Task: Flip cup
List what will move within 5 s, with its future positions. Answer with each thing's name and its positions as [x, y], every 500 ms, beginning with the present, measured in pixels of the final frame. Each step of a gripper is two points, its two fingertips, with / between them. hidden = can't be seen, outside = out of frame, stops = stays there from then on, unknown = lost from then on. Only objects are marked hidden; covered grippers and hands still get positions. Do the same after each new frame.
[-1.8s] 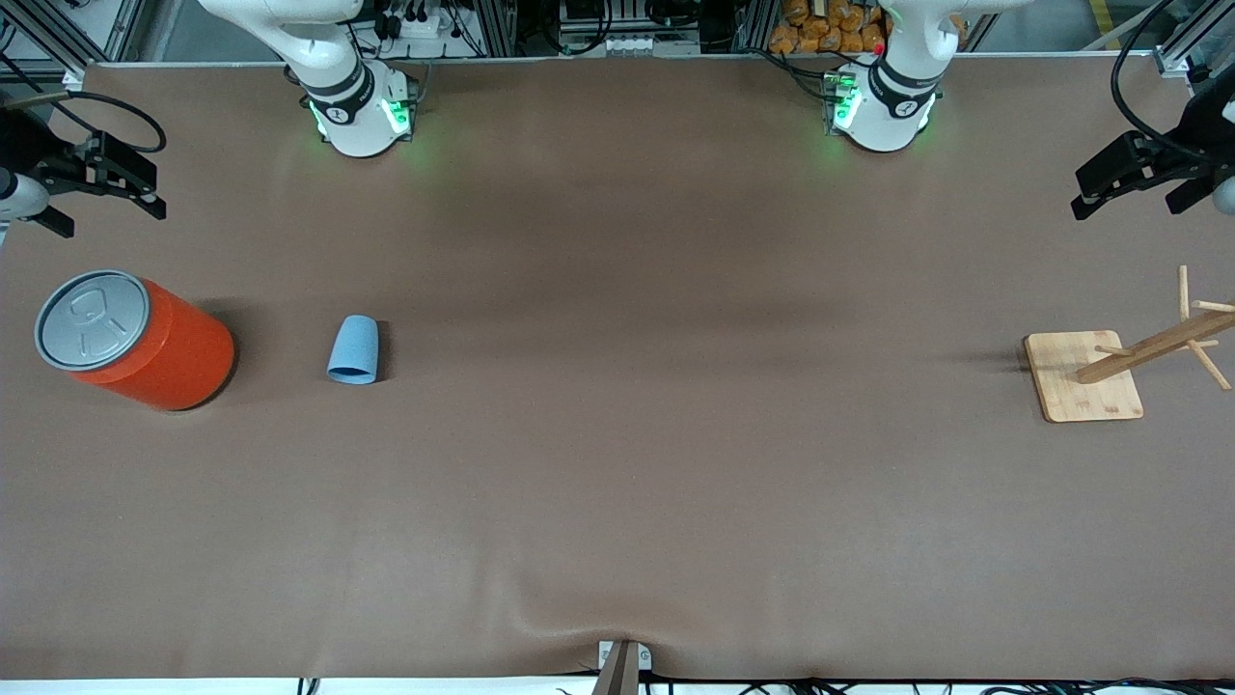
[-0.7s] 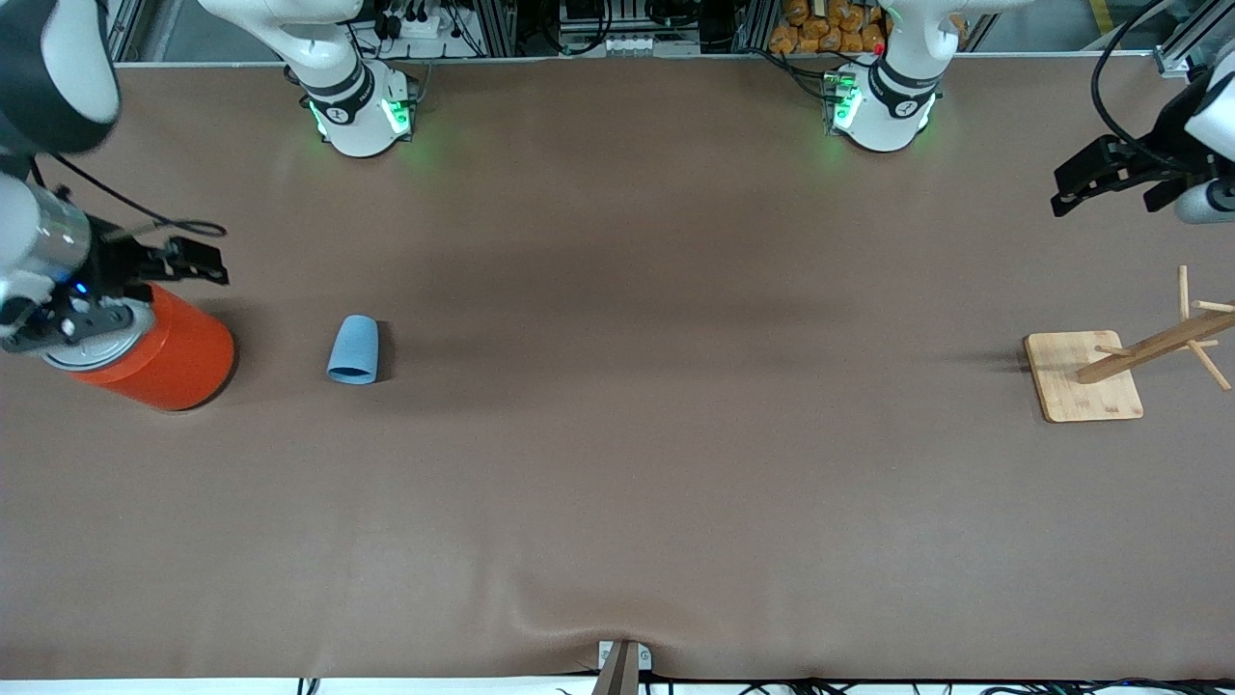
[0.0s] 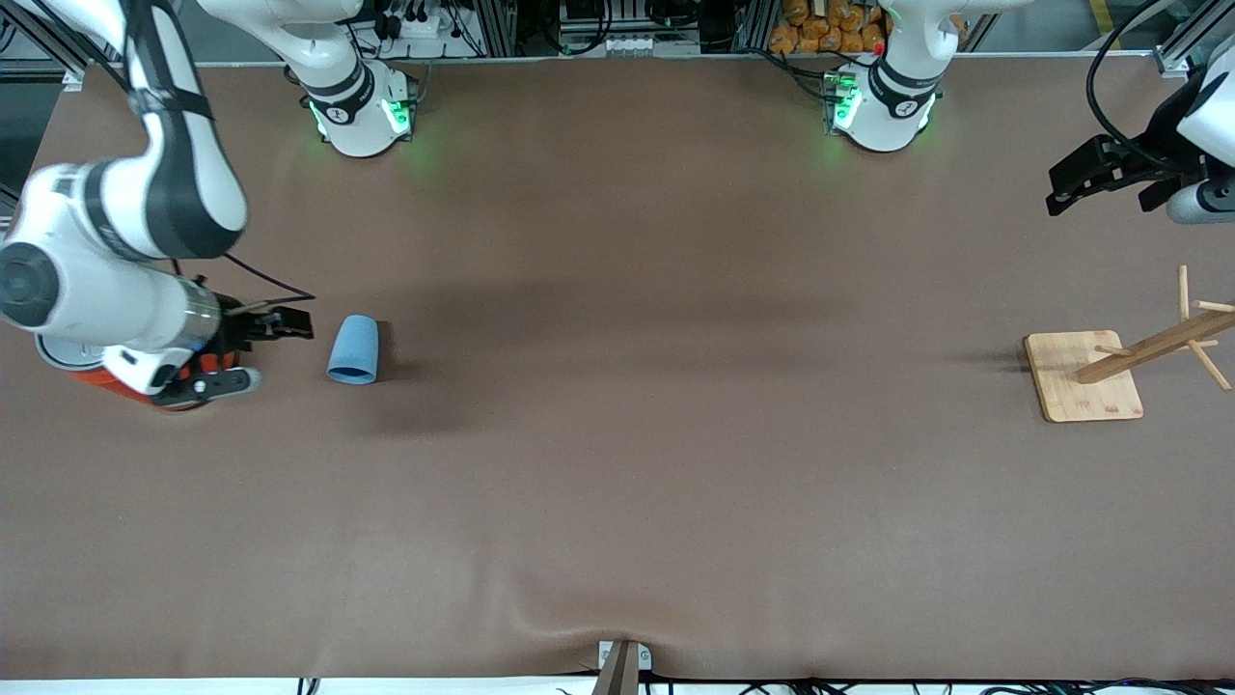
blue cup: [353, 349] [353, 349] [353, 349] [354, 351] [358, 353] [385, 361] [510, 358] [636, 339] [668, 329] stops
robot's right gripper: [248, 344]/[305, 332] [304, 337]/[354, 329] [319, 338]/[368, 329] [323, 345]/[370, 338] [334, 351]/[372, 345] [348, 359]/[388, 348] [485, 360]/[525, 331] [612, 355]/[631, 317] [670, 345]/[674, 310] stops

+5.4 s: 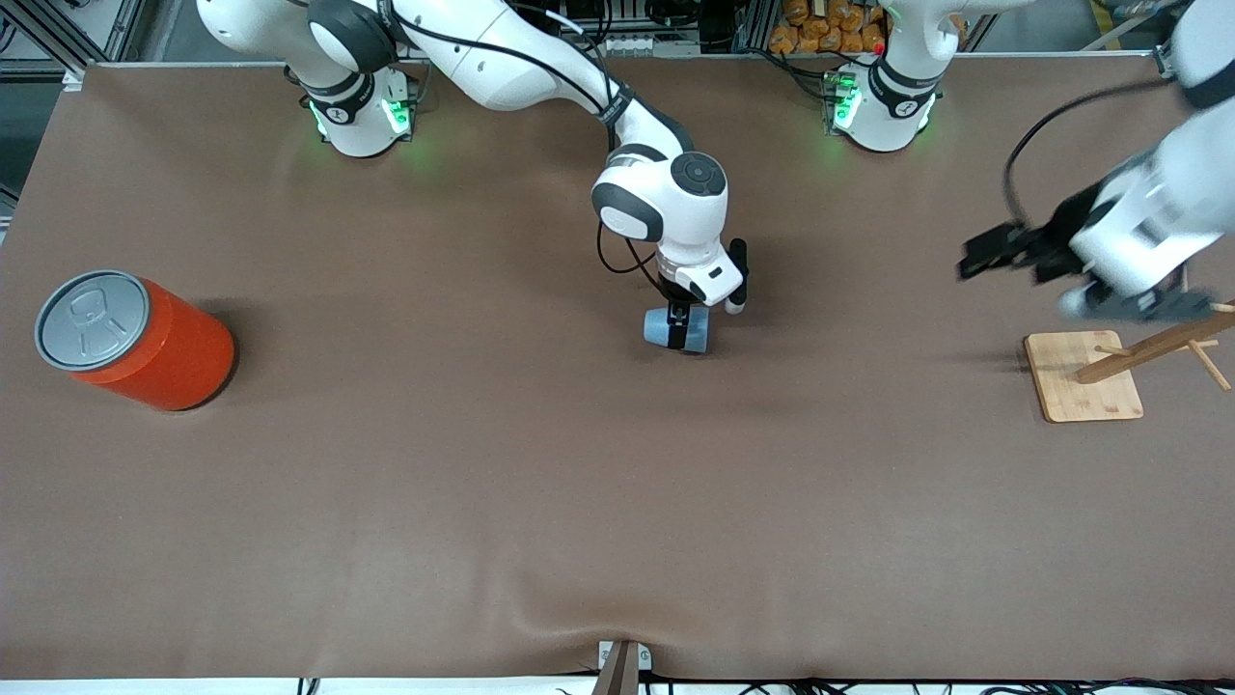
blue cup: [675, 328] [675, 328] [676, 327] [677, 324] [677, 324] [677, 324] [677, 324] [677, 324] [677, 324] [690, 336] [726, 369]
robot's left gripper: [963, 272]/[1032, 276] [851, 337]/[903, 341] [810, 336]/[852, 341] [782, 336]/[815, 340] [762, 345]/[791, 352] [726, 334]/[749, 342] [719, 322]/[736, 331] [694, 318]/[710, 326] [684, 318]/[694, 324] [684, 325]/[685, 326] [713, 360]/[714, 361]
robot's right gripper: [674, 348]/[676, 305] [662, 337]/[665, 293] [604, 370]/[622, 321] [353, 471]/[414, 423] [133, 430]/[219, 392] [105, 331]/[189, 326] [127, 259]/[205, 262] [112, 267]/[193, 268] [97, 259]/[180, 261] stops

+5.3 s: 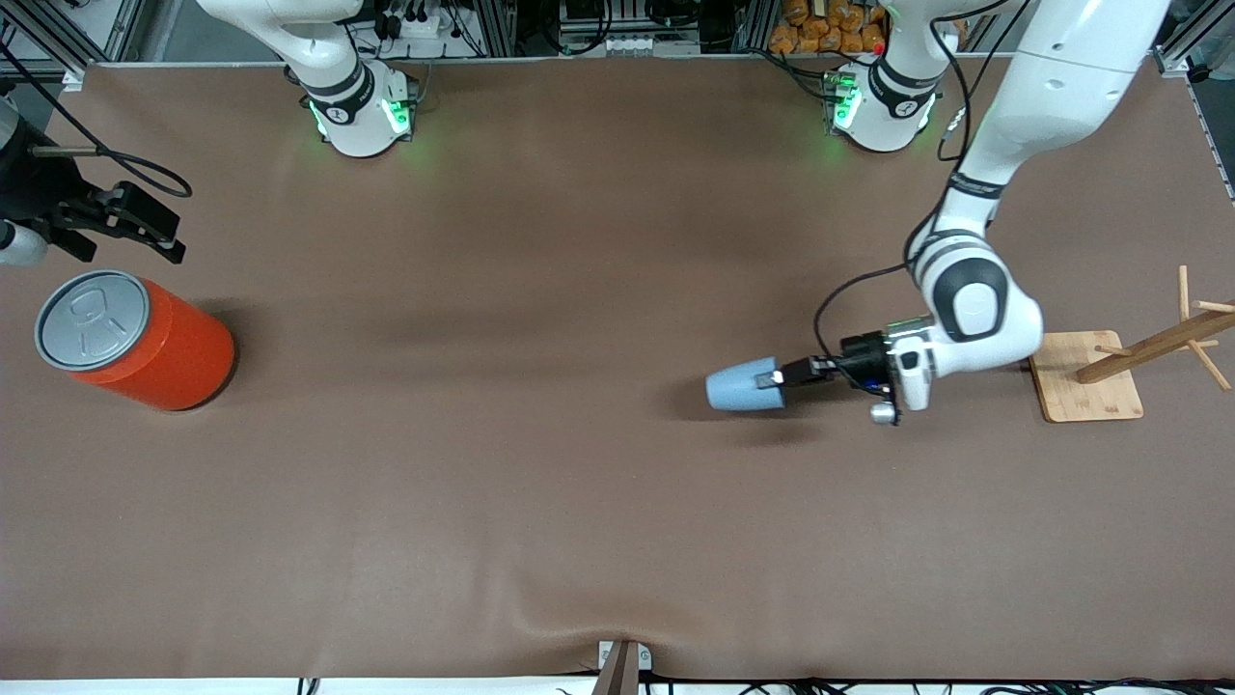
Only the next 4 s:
blue cup: [745, 386] [839, 404] [913, 401] [940, 384] [921, 380] [909, 378] stops
robot's left gripper: [758, 384]/[759, 385] [851, 410]/[852, 410] [905, 402]/[907, 402] [931, 384]/[934, 383] [908, 381]/[911, 381] [892, 387]/[921, 381] [946, 382]/[1005, 369] [1023, 320]/[1095, 307] [1031, 243]/[1110, 232]

